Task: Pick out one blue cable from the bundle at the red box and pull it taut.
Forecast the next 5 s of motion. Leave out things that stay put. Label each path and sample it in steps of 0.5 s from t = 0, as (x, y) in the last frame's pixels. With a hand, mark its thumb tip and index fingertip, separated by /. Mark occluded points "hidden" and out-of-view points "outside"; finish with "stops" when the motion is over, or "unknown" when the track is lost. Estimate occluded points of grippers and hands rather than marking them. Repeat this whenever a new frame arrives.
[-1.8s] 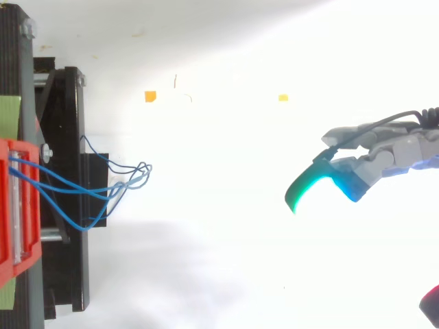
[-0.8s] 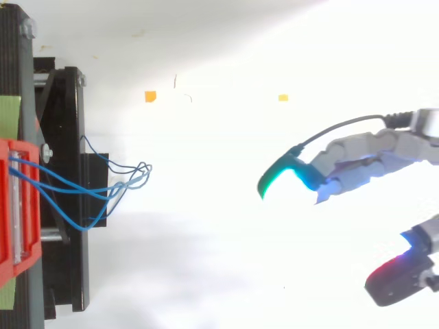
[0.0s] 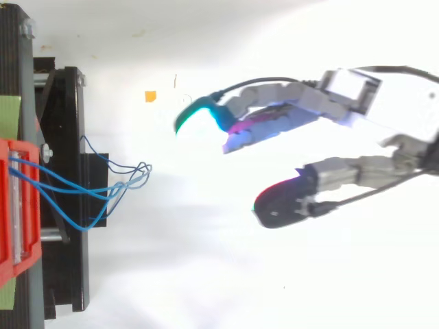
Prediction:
blue cable: (103, 189) (103, 189) (103, 189) (103, 189) (103, 189) (103, 189) (103, 189) (104, 191) (109, 193) (111, 193) (112, 190)
blue cable: (100, 195) (100, 195) (100, 195) (100, 195) (100, 195) (100, 195) (100, 195) (101, 197) (105, 200) stops
right robot hand: (251, 204)/(185, 143) (163, 188)/(115, 151) (124, 165)/(78, 130) (115, 199)/(66, 167) (121, 217)/(74, 191) (128, 210)/(84, 188) (130, 215)/(86, 192) (130, 231)/(90, 210) (126, 229)/(100, 218) (123, 217)/(104, 218) (122, 208)/(105, 216)

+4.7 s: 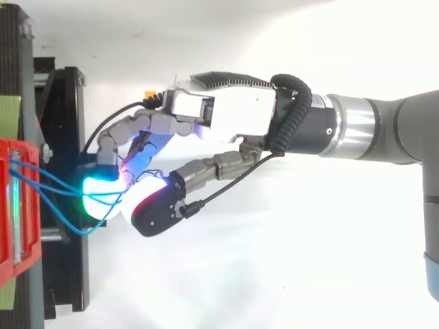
blue cable: (111, 193) (112, 188) (113, 184) (113, 178) (116, 175) (123, 165) (127, 159) (125, 170) (125, 178) (124, 181) (125, 188)
blue cable: (107, 201) (109, 197) (110, 192) (110, 188) (113, 185) (120, 178) (125, 175) (124, 190) (123, 199) stops
blue cable: (104, 208) (105, 205) (106, 203) (105, 199) (106, 196) (115, 192) (121, 192) (121, 205) (121, 213) (119, 211) (121, 216)
right robot hand: (123, 212)/(104, 217) (121, 205)/(106, 216) (119, 197)/(108, 214) (115, 191)/(105, 210) (113, 189)/(105, 208) (124, 181)/(120, 198) (134, 174)/(131, 188) (139, 190)/(132, 193) (142, 202)/(132, 200) (138, 206)/(126, 198) (140, 216)/(126, 202)

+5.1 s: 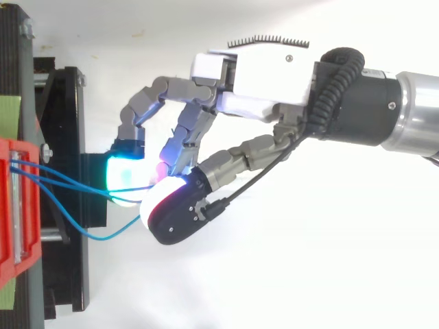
blue cable: (125, 190) (126, 195) (131, 194) (134, 192) (132, 192) (130, 195) (129, 194) (129, 197) (129, 202) (129, 205) (129, 206)
blue cable: (123, 199) (123, 205) (125, 214) (126, 218) (125, 218) (123, 219) (122, 219) (123, 221) (125, 224) stops
blue cable: (121, 217) (121, 223) (123, 229) (123, 232) (121, 229) (119, 225) (118, 225) (119, 230) (123, 238) (123, 241) (123, 243)
right robot hand: (141, 218)/(126, 204) (138, 223)/(128, 215) (142, 232)/(131, 218) (145, 236)/(134, 217) (145, 233)/(134, 217) (145, 229)/(123, 219) (144, 229)/(121, 218) (145, 237)/(119, 217) (132, 214)/(116, 216) (131, 215)/(116, 218) (132, 223)/(117, 220)

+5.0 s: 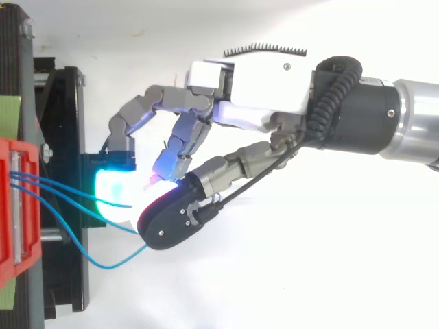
blue cable: (129, 206) (129, 208) (129, 209) (129, 210) (129, 212) (125, 212) (123, 213) (124, 216) (126, 219) stops
blue cable: (125, 228) (125, 229) (125, 231) (125, 233) (126, 236) (123, 234) (121, 233) (122, 236) stops
blue cable: (123, 243) (123, 244) (123, 245) (122, 245) (122, 245) (115, 238) (112, 235) (114, 237) (111, 230) (104, 217) (99, 209)
right robot hand: (132, 223)/(117, 220) (135, 228)/(119, 222) (138, 233)/(121, 224) (141, 238)/(123, 226) (148, 246)/(127, 227) (150, 247)/(122, 228) (140, 235)/(119, 228) (132, 226)/(124, 229) (132, 230)/(124, 230) (136, 238)/(121, 230) (137, 242)/(119, 230)

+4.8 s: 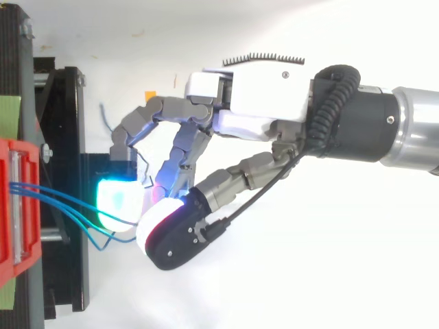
blue cable: (128, 221) (130, 221) (132, 220) (132, 219) (131, 217) (134, 216) (143, 215) (152, 209) (152, 198) (152, 194) (152, 194)
blue cable: (119, 237) (118, 238) (117, 238) (116, 238) (116, 235) (116, 233) (119, 232) (126, 223) (122, 213) (121, 209) (121, 209)
blue cable: (99, 209) (99, 209) (98, 208) (97, 208) (97, 207) (98, 207) (99, 206) (104, 207) (104, 201) stops
right robot hand: (138, 243)/(119, 230) (136, 241)/(120, 231) (134, 238)/(121, 233) (132, 236)/(122, 233) (131, 233)/(123, 232) (139, 232)/(132, 232) (161, 231)/(155, 231) (217, 229)/(207, 228) (230, 223)/(219, 222) (235, 221)/(224, 219) (235, 221)/(224, 219)

